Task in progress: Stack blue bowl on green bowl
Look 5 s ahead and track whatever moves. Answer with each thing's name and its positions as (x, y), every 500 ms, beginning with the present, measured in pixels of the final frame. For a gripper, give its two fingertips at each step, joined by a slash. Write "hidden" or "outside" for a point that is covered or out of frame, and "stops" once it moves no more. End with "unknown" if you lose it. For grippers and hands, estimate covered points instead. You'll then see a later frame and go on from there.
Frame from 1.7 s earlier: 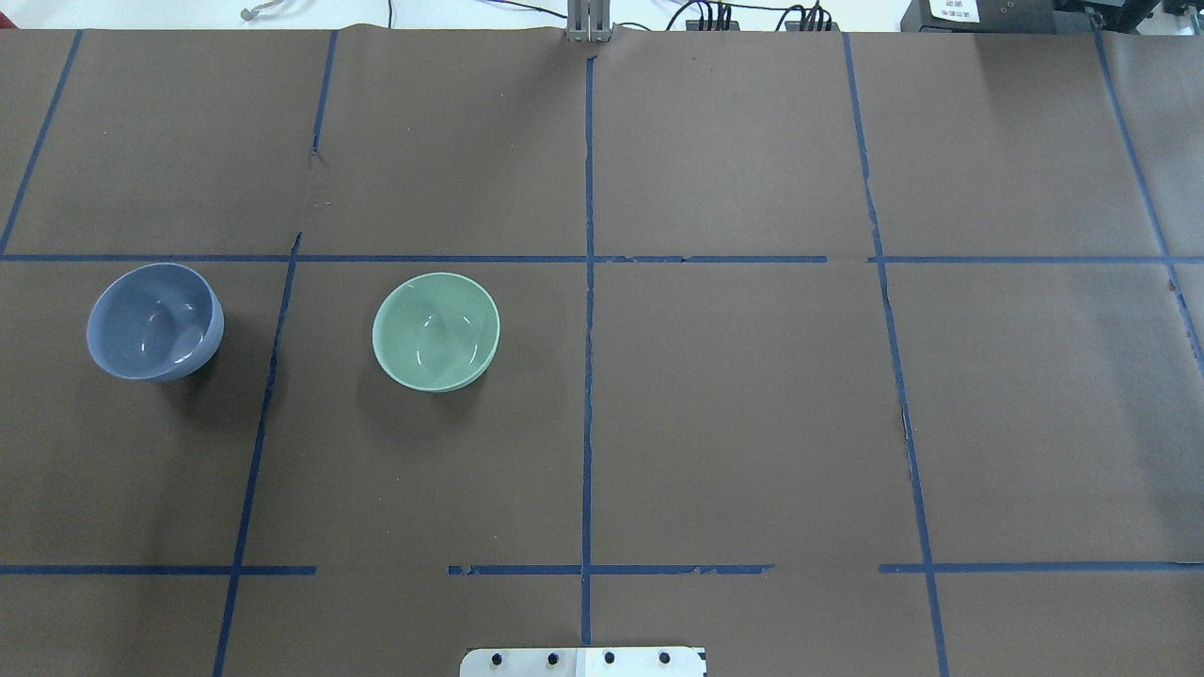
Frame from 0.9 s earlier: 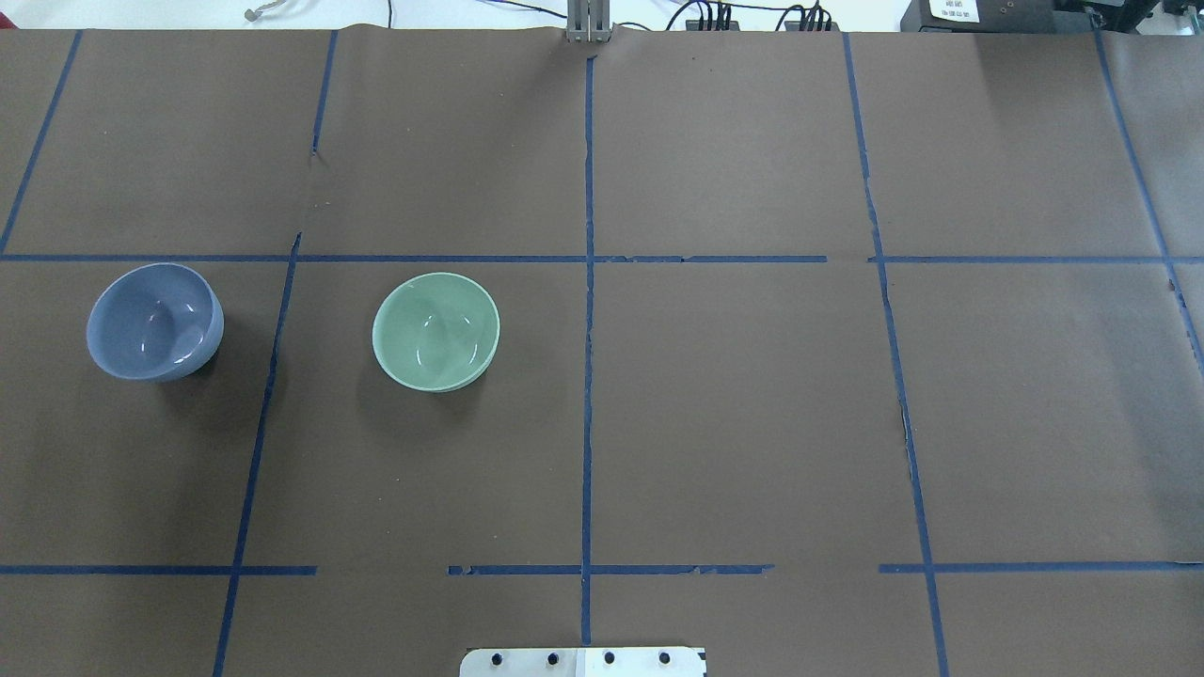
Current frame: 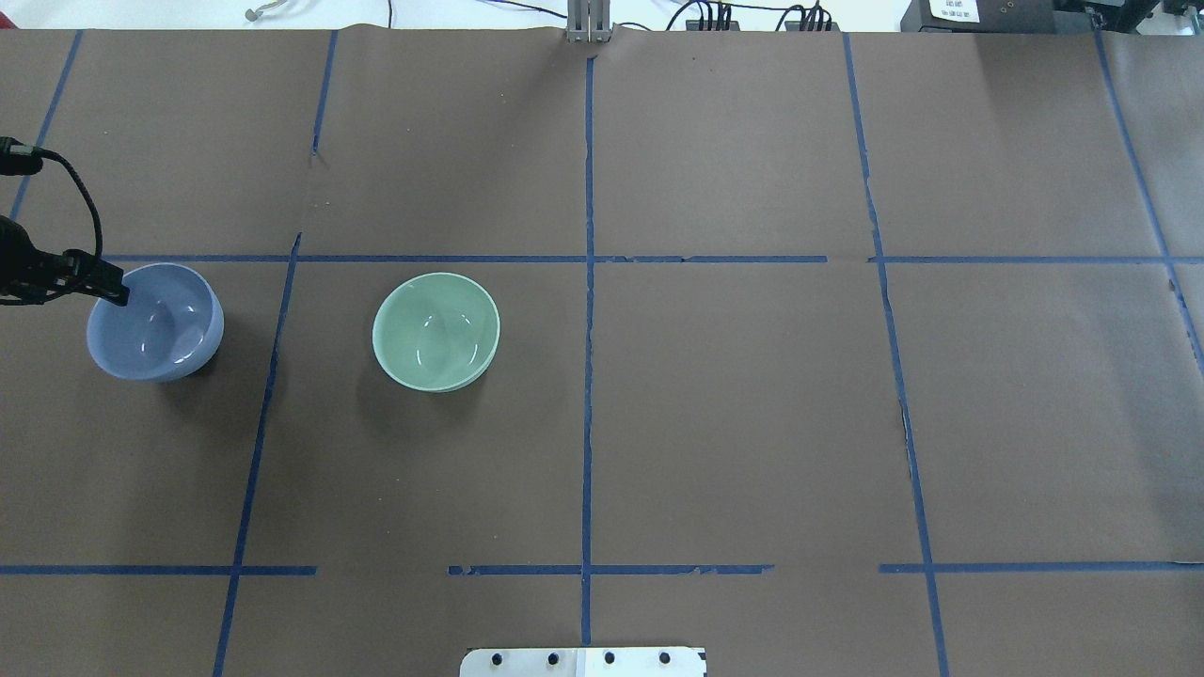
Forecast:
blue bowl: (154, 322) (154, 322) (153, 322) (151, 323) (146, 313) (125, 276) (151, 244) (301, 239) (399, 281) (426, 298) (432, 310)
robot's left gripper: (43, 294)/(120, 297) (59, 311)/(132, 314) (56, 322)/(126, 324) (77, 328)/(116, 329) (100, 331)/(106, 331) (72, 295)/(76, 295) (61, 235)/(65, 235) (241, 265)/(245, 264) (342, 305)/(345, 304) (365, 317)/(369, 316) (374, 329)/(377, 328)

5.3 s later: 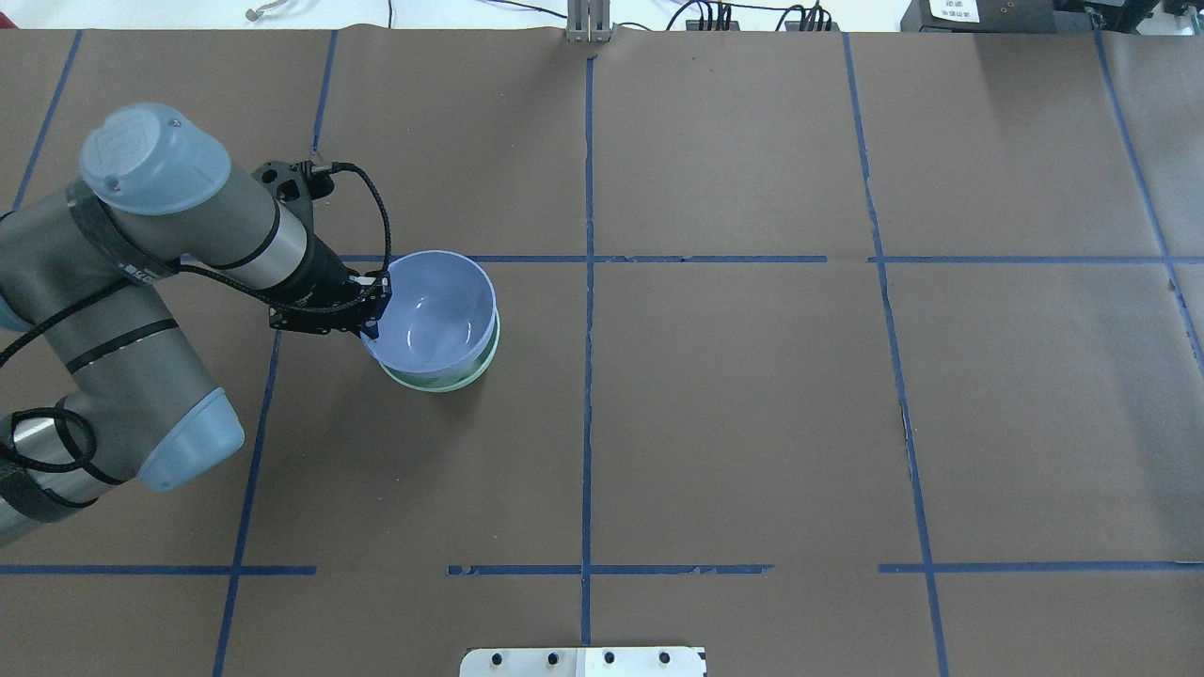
robot's left gripper: (369, 331)/(373, 330) (364, 334)/(373, 332) (338, 333)/(395, 319) (268, 246)/(345, 238) (49, 129)/(135, 148) outside outside outside outside outside outside

